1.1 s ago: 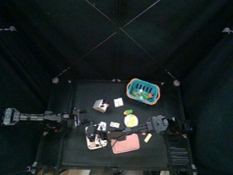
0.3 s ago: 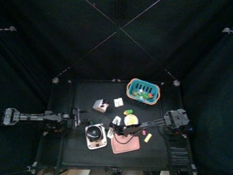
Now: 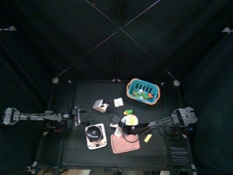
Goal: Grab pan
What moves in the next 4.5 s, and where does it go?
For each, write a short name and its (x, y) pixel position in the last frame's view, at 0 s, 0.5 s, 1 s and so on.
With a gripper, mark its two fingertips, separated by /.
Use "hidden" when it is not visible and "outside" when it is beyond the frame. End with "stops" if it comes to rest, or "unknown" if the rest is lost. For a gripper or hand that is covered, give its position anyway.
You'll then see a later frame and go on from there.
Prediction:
robot's left gripper: (91, 112)/(91, 120) (92, 113)/(92, 122) (97, 114)/(97, 123) (105, 117)/(105, 126) (113, 121)/(112, 130) (115, 120)/(115, 129) stops
robot's right gripper: (109, 128)/(113, 121) (121, 127)/(125, 120) (127, 125)/(132, 119) (133, 126)/(138, 121) (135, 124)/(141, 120) (135, 121)/(141, 117) (135, 121)/(141, 117) (134, 121)/(139, 117) (135, 119)/(137, 118) (136, 118)/(136, 118)

